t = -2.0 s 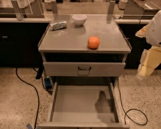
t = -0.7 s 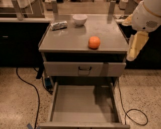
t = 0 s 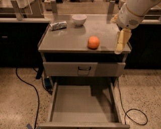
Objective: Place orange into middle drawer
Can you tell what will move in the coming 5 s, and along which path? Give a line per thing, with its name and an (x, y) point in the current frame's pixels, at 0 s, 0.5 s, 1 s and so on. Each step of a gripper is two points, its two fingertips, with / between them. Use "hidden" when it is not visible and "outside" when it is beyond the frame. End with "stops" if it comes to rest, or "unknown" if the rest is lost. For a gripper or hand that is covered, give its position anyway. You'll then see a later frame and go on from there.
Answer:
robot gripper with yellow fingers: (111, 22)/(117, 52) (100, 25)/(107, 52) (95, 26)/(102, 51) (93, 26)/(100, 50) (92, 28)/(98, 50) (91, 30)/(97, 51) (91, 33)/(97, 53) (91, 34)/(96, 52) (92, 37)/(94, 50) (90, 37)/(93, 49) (90, 35)/(92, 48)

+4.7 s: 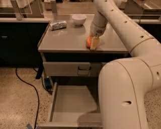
orange: (93, 42) (92, 40) (90, 40) (92, 51) (92, 55) (91, 62) (90, 70) (90, 78) (92, 84) (92, 86) (92, 87)
robot gripper with yellow fingers: (90, 37)/(93, 49) (90, 34)/(92, 47) (88, 34)/(90, 49) (90, 44)/(90, 61) (90, 47)/(90, 65) (88, 54)/(89, 71) (87, 64)/(88, 79) (87, 72)/(88, 87) (89, 77)/(90, 92) (90, 80)/(90, 94) (90, 80)/(90, 95)

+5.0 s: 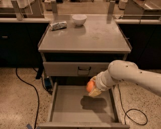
orange: (92, 87) (91, 90) (91, 93) (91, 97) (92, 101) (92, 102) (89, 103) (85, 105) (83, 108) (84, 111) (84, 111)
robot gripper with yellow fingers: (90, 80)/(90, 95) (89, 84)/(89, 97) (89, 88)/(89, 101) (90, 92)/(89, 105) (90, 96)/(89, 109) (90, 97)/(89, 110) (87, 98)/(86, 110) (84, 100)/(83, 111) (83, 103)/(81, 115) (83, 106)/(82, 118) (83, 106)/(82, 118)

